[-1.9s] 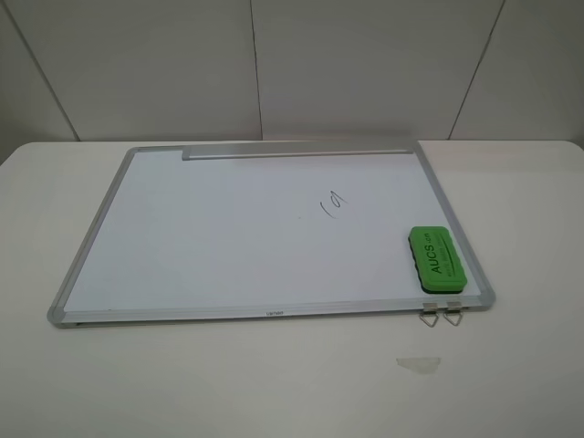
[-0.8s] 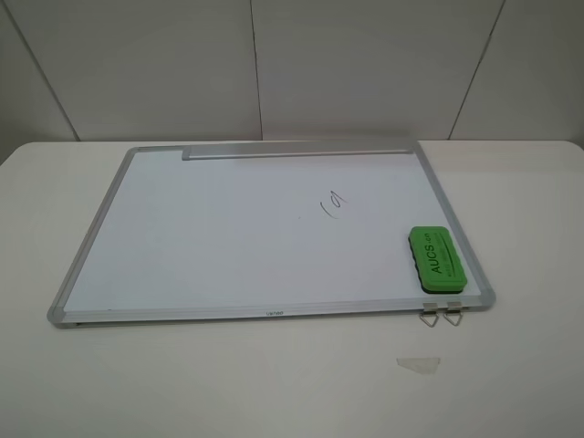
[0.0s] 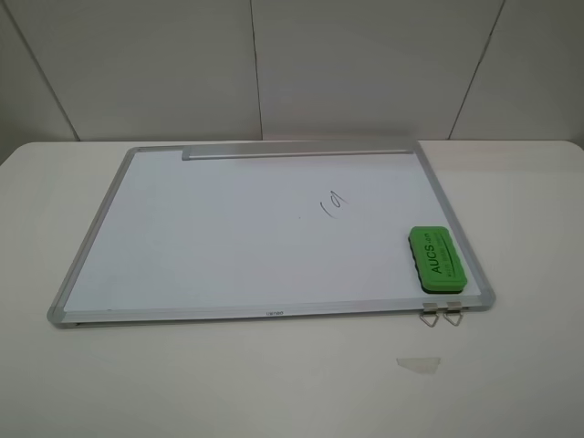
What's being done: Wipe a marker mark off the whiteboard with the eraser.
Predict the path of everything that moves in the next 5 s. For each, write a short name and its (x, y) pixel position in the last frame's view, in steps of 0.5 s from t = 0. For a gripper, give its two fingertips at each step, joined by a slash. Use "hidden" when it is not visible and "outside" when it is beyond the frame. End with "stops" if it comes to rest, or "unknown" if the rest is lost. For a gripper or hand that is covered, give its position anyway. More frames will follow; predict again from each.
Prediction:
green whiteboard eraser: (437, 260) (437, 260) (437, 260) (437, 260) (437, 260) (437, 260) (437, 260) (437, 260) (436, 262) (434, 264) (429, 250)
black robot gripper: outside outside outside (499, 278)/(579, 281) (458, 239)/(527, 242) (411, 245)/(473, 238) (404, 249)/(464, 242) (400, 253)/(456, 245) (402, 260)/(453, 252) (408, 268)/(451, 260) (403, 256)/(446, 247)

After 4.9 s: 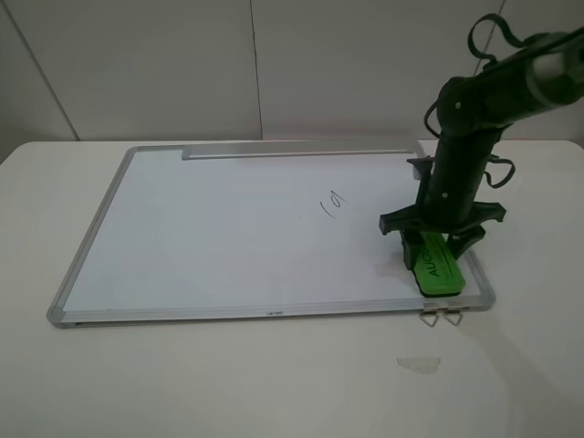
green whiteboard eraser: (434, 263) (399, 185) (352, 164) (348, 179) (343, 194) (319, 209) (288, 224) (265, 235) (271, 231) (278, 226) (290, 221)
black robot gripper: (409, 268)/(452, 259) (373, 191)/(417, 181) (330, 171)/(370, 161) (327, 186)/(363, 174) (324, 201)/(357, 188) (300, 217)/(332, 201) (269, 234)/(301, 214) (246, 246)/(277, 224) (252, 241)/(282, 219) (258, 236)/(288, 215) (270, 231)/(300, 211)

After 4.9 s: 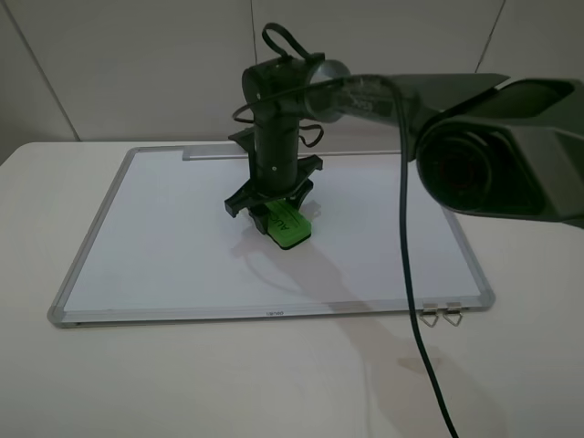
green whiteboard eraser: (283, 223) (329, 216) (374, 208) (407, 217) (422, 245) (427, 255) stops
black robot gripper: (263, 232)/(293, 212) (307, 225)/(340, 206) (351, 218)/(387, 201) (382, 225)/(422, 212) (397, 252)/(442, 243) (414, 230)/(465, 219) (457, 192)/(514, 181) (513, 159)/(576, 150) (577, 178)/(582, 173) outside outside

